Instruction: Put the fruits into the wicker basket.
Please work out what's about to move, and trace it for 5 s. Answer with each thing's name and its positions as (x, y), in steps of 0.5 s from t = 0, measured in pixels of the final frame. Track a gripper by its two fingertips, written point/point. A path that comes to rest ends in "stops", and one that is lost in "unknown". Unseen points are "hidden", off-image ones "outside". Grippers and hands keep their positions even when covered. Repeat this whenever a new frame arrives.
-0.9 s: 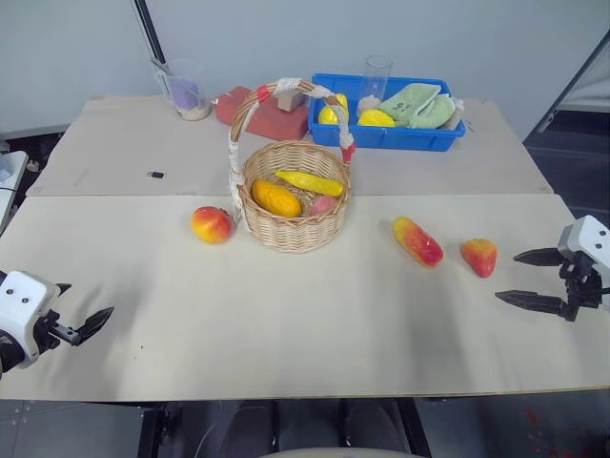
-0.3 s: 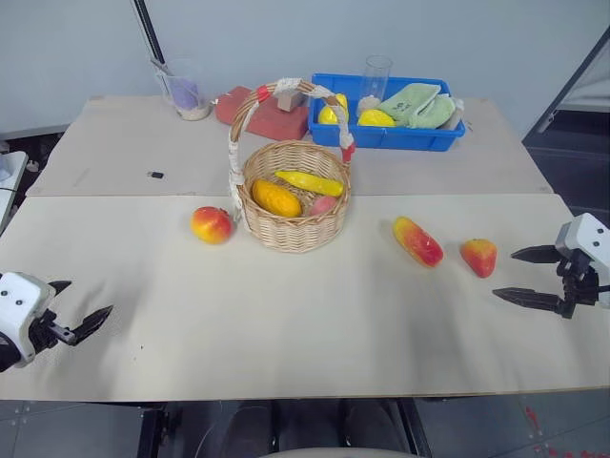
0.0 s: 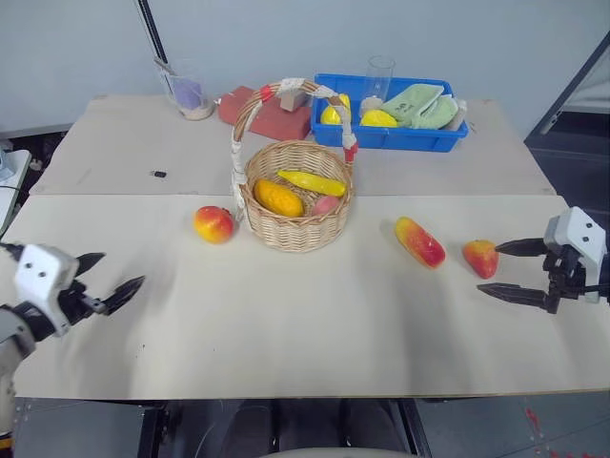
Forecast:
round red-yellow mango: (213, 224) (213, 224) (213, 221) (212, 231) (257, 195) (296, 177) (305, 202) stops
long red-yellow mango: (419, 241) (419, 241) (419, 241) (419, 241) (419, 241) (419, 241) (419, 241) (422, 240) (358, 197) (304, 173) (299, 178)
left gripper: (106, 254)/(146, 276) (183, 200)/(214, 222) (206, 207)/(231, 226) (205, 214)/(231, 240) (251, 173)/(278, 209) (292, 158)/(312, 200) (304, 191)/(313, 243) (301, 218)/(305, 273) (255, 216)/(268, 267) (239, 205)/(258, 256) (265, 210)/(280, 264)
right gripper: (494, 249)/(477, 286) (425, 221)/(413, 272) (399, 203)/(387, 258) (406, 207)/(392, 261) (413, 203)/(396, 257) (424, 205)/(402, 252) (443, 221)/(416, 251) (437, 238)/(417, 256) (373, 197)/(356, 220) (318, 165)/(302, 188) (391, 185)/(365, 216)

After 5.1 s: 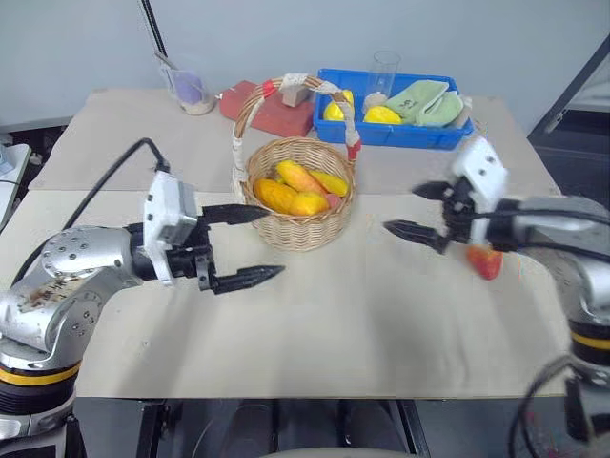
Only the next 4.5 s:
round red-yellow mango: (306, 205) (306, 205) (306, 205) (306, 205) (306, 205) (298, 206) (297, 204) (301, 196) (346, 195) (392, 193)
long red-yellow mango: (300, 180) (295, 180) (295, 180) (295, 180) (295, 180) (292, 181) (290, 179) (301, 174) (354, 171) (407, 169)
small red-yellow peach: (479, 258) (479, 258) (412, 223) (331, 183) (280, 172) (276, 174) (290, 180) (300, 175) (355, 176) (409, 177)
wicker basket with handle: (295, 179) (290, 178) (290, 178) (290, 178) (290, 178) (286, 178) (286, 176) (295, 167) (347, 166) (399, 164)
orange papaya: (275, 197) (272, 197) (272, 197) (272, 197) (272, 197) (267, 198) (266, 195) (274, 186) (325, 180) (377, 175)
yellow banana: (312, 182) (312, 182) hidden hidden hidden (306, 180) (306, 180) (314, 177) (365, 177) (416, 177)
small pink fruit: (324, 205) (324, 205) (324, 205) (324, 205) (324, 205) (318, 202) (317, 201) (322, 197) (369, 198) (416, 198)
left gripper: (272, 212)/(285, 267) (307, 255)/(305, 318) (281, 243)/(286, 301) (248, 225)/(263, 278) (226, 197)/(253, 246) (221, 181)/(251, 227) (224, 178)/(255, 221) (222, 178)/(254, 220) (214, 186)/(246, 225) (206, 193)/(238, 230)
right gripper: (412, 191)/(383, 224) (481, 243)/(459, 258) (417, 212)/(395, 230) (338, 174)/(316, 195) (293, 143)/(262, 178) (351, 151)/(320, 183) (348, 136)/(320, 147) (357, 142)/(341, 148) (419, 149)/(391, 161) (480, 156)/(442, 175)

